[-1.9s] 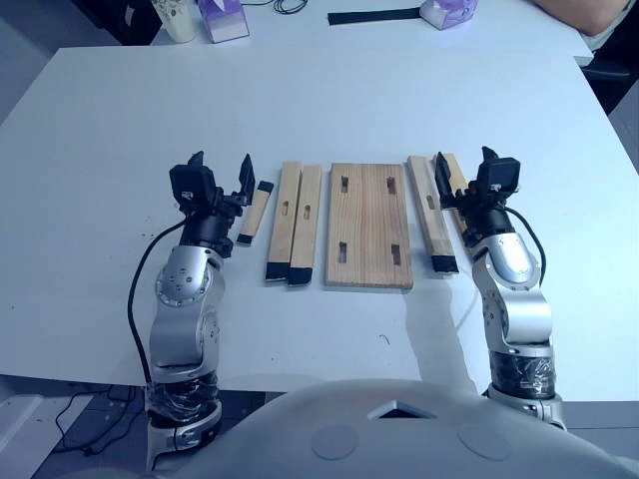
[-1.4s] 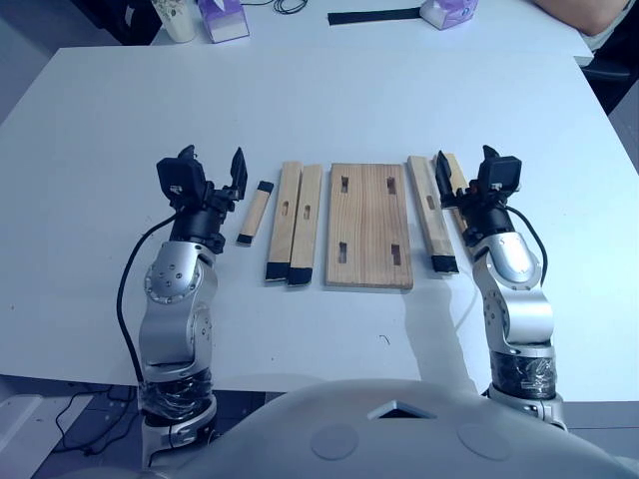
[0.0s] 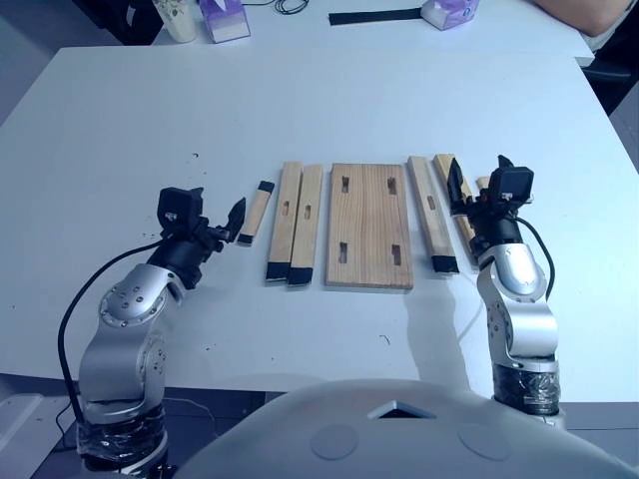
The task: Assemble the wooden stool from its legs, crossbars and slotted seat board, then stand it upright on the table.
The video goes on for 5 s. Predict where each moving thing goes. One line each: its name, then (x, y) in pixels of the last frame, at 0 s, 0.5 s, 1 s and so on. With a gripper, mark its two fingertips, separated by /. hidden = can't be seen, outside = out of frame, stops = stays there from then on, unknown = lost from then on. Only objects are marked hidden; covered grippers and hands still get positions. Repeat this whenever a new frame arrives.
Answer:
short wooden crossbar with two black ends: (256, 213) (256, 213) (256, 213) (256, 213) (255, 212) (254, 212) (236, 211) (266, 96) (326, 122) (386, 147) (395, 161)
left gripper: (203, 188)/(245, 197) (218, 199)/(253, 208) (229, 209)/(260, 218) (228, 214)/(259, 223) (233, 218)/(263, 228) (239, 213)/(262, 221) (224, 213)/(243, 217) (250, 111)/(267, 122) (301, 138)/(317, 156) (353, 165)/(367, 191) (362, 177)/(376, 202)
right gripper: (454, 157)/(499, 155) (452, 157)/(497, 154) (449, 158)/(494, 154) (443, 162)/(487, 158) (438, 166)/(482, 161) (435, 170)/(478, 164) (435, 170)/(478, 164) (400, 122)/(426, 113) (393, 149)/(398, 124) (386, 175)/(369, 135) (382, 175)/(365, 138)

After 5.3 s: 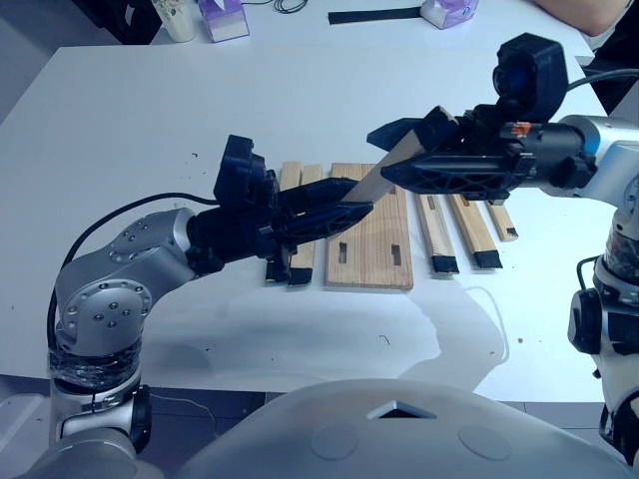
short wooden crossbar with two black ends: (392, 168) (396, 175) (437, 142) (474, 123) (490, 158) (479, 181) (480, 189) (481, 197) (481, 203) (480, 213) (472, 233)
slotted wooden leg with black tip: (466, 210) (466, 210) (466, 210) (466, 210) (466, 210) (467, 210) (468, 211) (468, 218) (467, 228) (466, 240) (463, 255)
left gripper: (360, 182)/(374, 206) (364, 189)/(377, 214) (333, 178)/(352, 201) (309, 171)/(332, 192) (310, 177)/(335, 199) (314, 179)/(340, 202) (320, 184)/(347, 207) (323, 186)/(350, 209) (325, 186)/(350, 210) stops
right gripper: (380, 172)/(366, 139) (378, 170)/(371, 149) (417, 143)/(417, 122) (453, 130)/(458, 110) (473, 169)/(473, 150) (463, 191)/(462, 173) (465, 199)/(464, 181) (465, 204)/(464, 187) (464, 209)/(463, 192) (459, 218)/(459, 201) (444, 247)/(445, 230)

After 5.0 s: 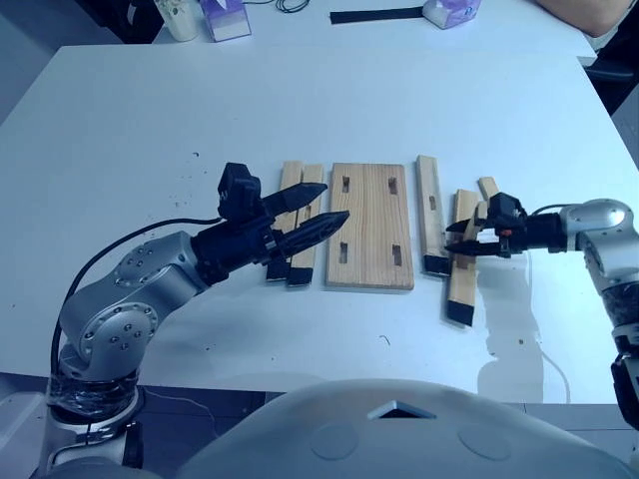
short wooden crossbar with two black ends: (472, 233) (475, 223) (475, 221) (475, 221) (475, 221) (479, 218) (482, 215) (479, 212) (475, 208) (476, 207) (481, 205)
slotted wooden leg with black tip: (463, 255) (460, 250) (459, 249) (459, 249) (459, 249) (462, 246) (465, 243) (464, 239) (462, 235) stops
left gripper: (329, 186)/(350, 213) (326, 181)/(348, 209) (325, 181)/(347, 208) (323, 181)/(346, 207) (323, 178)/(345, 205) (321, 181)/(343, 207) (319, 184)/(341, 210) (319, 189)/(341, 214) (310, 197)/(336, 220) (299, 200)/(328, 221) (298, 196)/(327, 218)
right gripper: (444, 247)/(445, 230) (448, 222)/(453, 194) (435, 188)/(442, 154) (416, 152)/(427, 114) (416, 198)/(427, 164) (433, 249)/(438, 215) (450, 300)/(448, 266) (467, 302)/(462, 268) (482, 288)/(486, 252) (479, 283)/(497, 253) (474, 273)/(495, 250)

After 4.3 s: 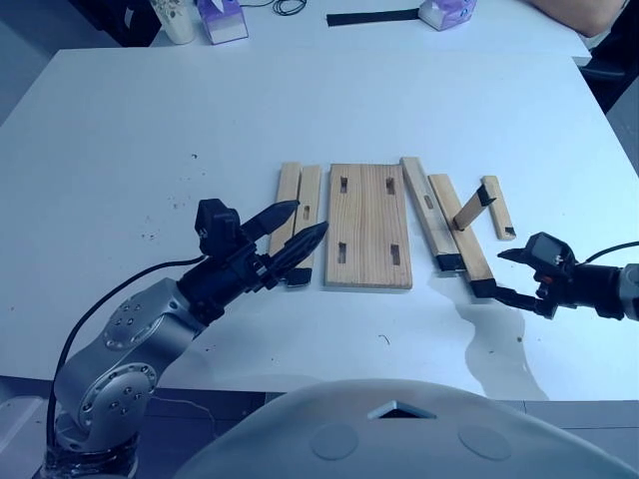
short wooden crossbar with two black ends: (474, 209) (479, 206) (484, 203) (485, 199) (475, 189) (473, 149) (481, 66) (470, 48) (463, 63) (467, 72) (471, 82)
slotted wooden leg with black tip: (461, 235) (463, 232) (466, 230) (466, 226) (458, 215) (433, 181) (382, 111) (339, 103) (327, 119) (330, 124) (335, 131)
pale slotted wooden leg with black tip: (431, 213) (431, 212) (430, 212) (428, 212) (419, 215) stops
left gripper: (300, 202)/(329, 223) (298, 198)/(327, 219) (297, 194)/(326, 215) (294, 187)/(323, 209) (283, 170)/(312, 189) (287, 144)/(313, 167) (312, 104)/(336, 141) (341, 95)/(362, 142) (352, 111)/(375, 156) (351, 129)/(377, 168) (352, 132)/(381, 170)
right gripper: (481, 287)/(497, 254) (476, 277)/(496, 251) (471, 267)/(494, 248) (465, 257)/(491, 243) (458, 244)/(483, 234) (449, 222)/(470, 207) (439, 187)/(453, 155) (422, 189)/(431, 147) (411, 204)/(419, 161) (406, 212)/(416, 169) (404, 219)/(413, 175)

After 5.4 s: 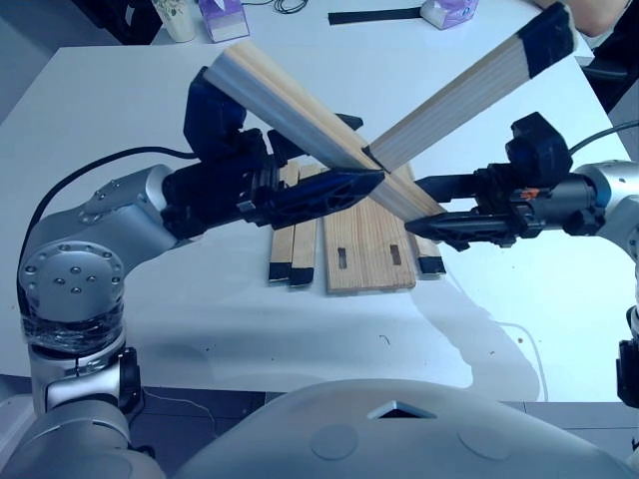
short wooden crossbar with two black ends: (469, 92) (467, 100) (411, 116) (367, 140) (373, 192) (378, 223) (380, 223) (379, 216) (382, 221) (384, 220) (381, 228)
slotted wooden leg with black tip: (336, 142) (329, 152) (299, 149) (279, 156) (299, 196) (312, 219) (313, 218) (313, 213) (315, 216) (316, 216) (316, 224)
left gripper: (363, 122)/(385, 175) (358, 130)/(368, 161) (323, 128)/(333, 161) (298, 134)/(309, 169) (317, 178)/(324, 212) (329, 203)/(334, 236) (331, 202)/(335, 235) (331, 196)/(335, 229) (334, 200)/(337, 233) (335, 199)/(339, 231) (335, 209)/(338, 240)
right gripper: (404, 227)/(413, 182) (403, 235)/(411, 189) (424, 243)/(429, 205) (440, 250)/(443, 218) (437, 247)/(441, 214) (434, 247)/(439, 214) (430, 250)/(436, 218) (429, 249)/(435, 217) (428, 250)/(435, 218) stops

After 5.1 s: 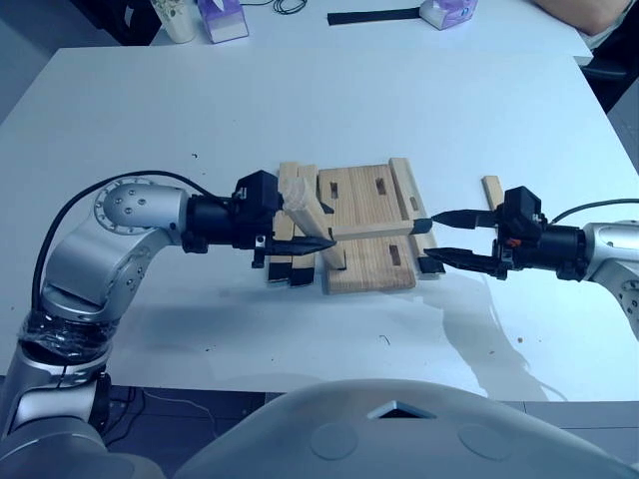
wooden seat board with four slots: (364, 229) (367, 221) (366, 219) (364, 217) stops
slotted wooden leg with black tip: (285, 221) (285, 221) (284, 221) (284, 221) (284, 221) (276, 218) (268, 216) (257, 203) (233, 147) (254, 105) (341, 85)
left gripper: (334, 212)/(337, 242) (341, 207)/(343, 237) (309, 212)/(320, 234) (277, 217)/(297, 232) (245, 222)/(274, 230) (243, 223)/(271, 231) (242, 225)/(269, 233) (236, 217)/(261, 224) (211, 169)/(234, 174) (220, 133)/(243, 145) (282, 115)/(306, 148)
right gripper: (423, 250)/(430, 218) (423, 247)/(432, 216) (441, 236)/(452, 206) (459, 224)/(472, 196) (476, 213)/(492, 186) (469, 212)/(485, 186) (462, 212)/(479, 186) (458, 209)/(475, 184) (465, 198)/(483, 173) (467, 171)/(486, 145) (462, 120)/(479, 92)

